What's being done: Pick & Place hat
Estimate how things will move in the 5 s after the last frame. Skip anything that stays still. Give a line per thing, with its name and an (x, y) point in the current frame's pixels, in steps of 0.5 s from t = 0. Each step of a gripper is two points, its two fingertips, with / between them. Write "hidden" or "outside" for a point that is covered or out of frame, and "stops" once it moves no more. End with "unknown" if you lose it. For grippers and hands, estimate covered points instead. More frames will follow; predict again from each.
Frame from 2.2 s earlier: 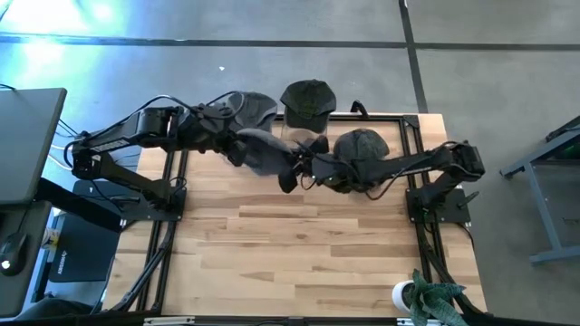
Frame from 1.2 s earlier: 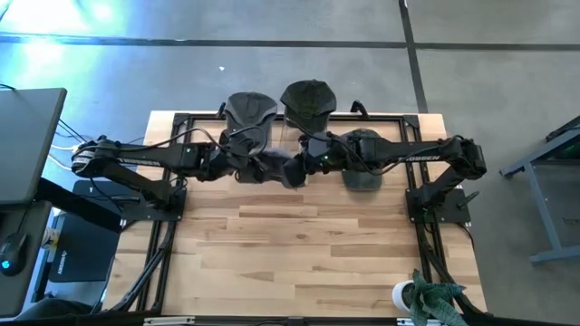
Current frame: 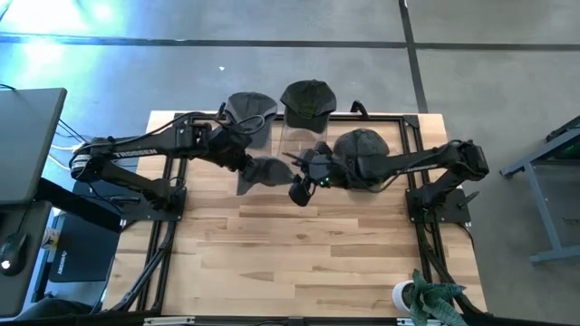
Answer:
grey baseball cap: (265, 174) (266, 172) (267, 175) (271, 170) (272, 170) (273, 176) (267, 210) (268, 233) (270, 233) (272, 232) (267, 227)
robot's left gripper: (258, 166)/(258, 166) (261, 166)/(261, 166) (258, 166)/(260, 168) (249, 179)/(257, 186) (237, 169)/(248, 175) (255, 176)/(256, 177) (247, 205)/(247, 205) (242, 221)/(242, 221) (244, 217)/(247, 219) (231, 208)/(235, 211) (220, 204)/(224, 208)
robot's right gripper: (286, 172)/(292, 161) (284, 174)/(289, 165) (289, 166)/(290, 166) (290, 158)/(290, 158) (282, 161)/(282, 161) (290, 169)/(290, 169) (284, 200)/(284, 200) (281, 221)/(281, 221) (280, 206)/(285, 203) (271, 213)/(272, 207) (247, 202)/(247, 201)

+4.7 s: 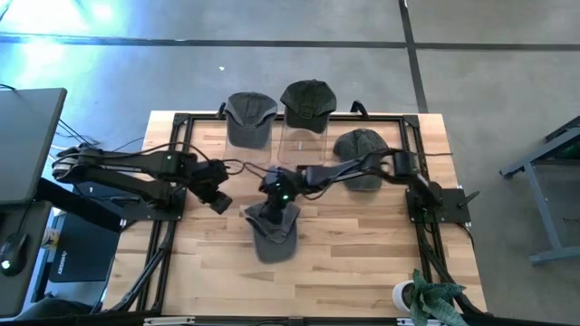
grey baseball cap: (273, 232) (264, 224) (265, 223) (274, 227) (276, 227) (288, 230) (303, 233) (318, 235) (318, 239) stops
robot's left gripper: (223, 205)/(227, 209) (220, 204)/(224, 207) (242, 192)/(246, 196) (241, 193)/(245, 197) (229, 225)/(233, 229) (244, 236)/(250, 240) (273, 247)/(274, 248) (293, 254)/(294, 254) (290, 257)/(290, 257) stops
robot's right gripper: (260, 216)/(261, 212) (252, 195)/(253, 194) (281, 214)/(281, 214) (282, 215)/(283, 214) (289, 211)/(293, 206) (314, 211)/(316, 204) (331, 209)/(332, 203) (317, 224)/(315, 218) (304, 205)/(306, 198) (328, 230)/(327, 223) (330, 218)/(330, 211)

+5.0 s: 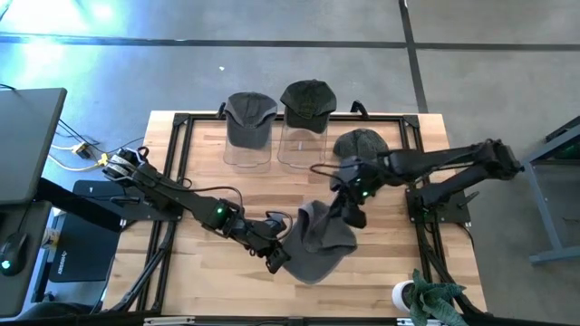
grey baseball cap: (317, 242) (319, 244) (320, 246) (322, 249) (323, 249) (324, 245) (323, 234) (320, 221) (319, 212) (321, 207) (321, 201)
robot's left gripper: (290, 259)/(290, 259) (291, 260)/(291, 260) (292, 259)/(292, 259) (293, 265)/(293, 265) (294, 262)/(294, 262) (295, 263)/(295, 263) (294, 245)/(294, 245) (295, 231)/(295, 231) (294, 237)/(294, 237) (285, 229)/(293, 236) (300, 207)/(308, 215)
robot's right gripper: (330, 218)/(330, 211) (345, 227)/(346, 221) (330, 228)/(327, 220) (310, 211)/(309, 205) (332, 227)/(329, 222) (332, 220)/(329, 215) (356, 222)/(357, 215) (337, 212)/(342, 210) (332, 201)/(332, 200) (333, 198)/(333, 198) (326, 187)/(326, 187)

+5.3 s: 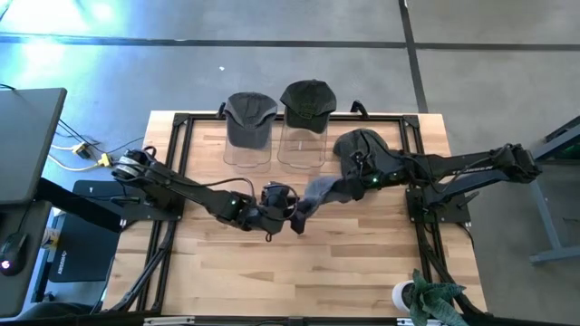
grey baseball cap: (320, 197) (320, 199) (324, 191) (321, 189) (317, 190) (304, 181) (277, 157) (250, 132) (246, 125) stops
robot's left gripper: (300, 198)/(310, 205) (301, 218)/(310, 228) (309, 199)/(320, 207) (296, 190)/(308, 198) (286, 192)/(294, 196) (281, 189)/(281, 189) (241, 157)/(241, 157) (224, 133)/(224, 133) (230, 127)/(230, 127) (232, 123)/(232, 123) (230, 115)/(232, 115)
robot's right gripper: (326, 187)/(326, 187) (325, 180)/(325, 180) (325, 180)/(325, 180) (324, 183)/(324, 183) (325, 190)/(325, 190) (316, 186)/(316, 186) (267, 153)/(267, 153) (249, 127)/(249, 127) (260, 125)/(260, 125) (262, 117)/(263, 116) (259, 116)/(264, 113)

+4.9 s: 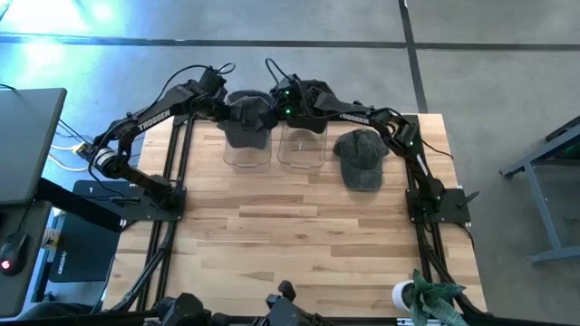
plant in white pot: (426, 298) (426, 298) (426, 298) (426, 298) (426, 298) (426, 298) (426, 298) (426, 298) (429, 289) (430, 286) (427, 292)
robot's left gripper: (231, 117)/(233, 118) (230, 110)/(232, 110) (229, 103)/(232, 103) (231, 93)/(236, 94) (245, 106)/(245, 107) (236, 85)/(236, 85) (250, 105)/(250, 105) (265, 121)/(265, 121) (271, 126)/(271, 126) (281, 120)/(281, 120) (283, 120)/(283, 121)
robot's right gripper: (260, 115)/(264, 112) (264, 112)/(270, 108) (270, 115)/(275, 110) (283, 107)/(289, 102) (286, 105)/(291, 99) (290, 107)/(296, 101) (330, 128)/(334, 120) (368, 130)/(375, 123) (356, 131)/(365, 121) (354, 133)/(362, 124) (362, 149)/(366, 140)

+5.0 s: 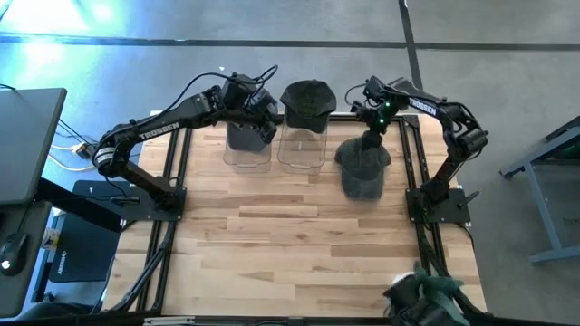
dark green baseball cap: (362, 168) (360, 189) (362, 192) (357, 208) (326, 193) (320, 192) (320, 195) (310, 207) (300, 212) (305, 211) (306, 218)
robot's left gripper: (283, 120)/(283, 121) (284, 125)/(284, 125) (282, 128)/(282, 128) (282, 128)/(282, 128) (295, 131)/(295, 131) (315, 154)/(313, 166) (321, 170)/(325, 189) (326, 198)/(326, 199) (306, 197)/(306, 198) (294, 190)/(294, 190) (301, 193)/(298, 197)
robot's right gripper: (362, 149)/(366, 140) (360, 165)/(362, 156) (365, 174)/(367, 163) (363, 187)/(364, 186) (342, 183)/(342, 183) (322, 170)/(322, 170) (332, 170)/(332, 170) (342, 193)/(342, 192) (331, 204)/(320, 190) (350, 226)/(334, 221) (328, 220)/(327, 220)

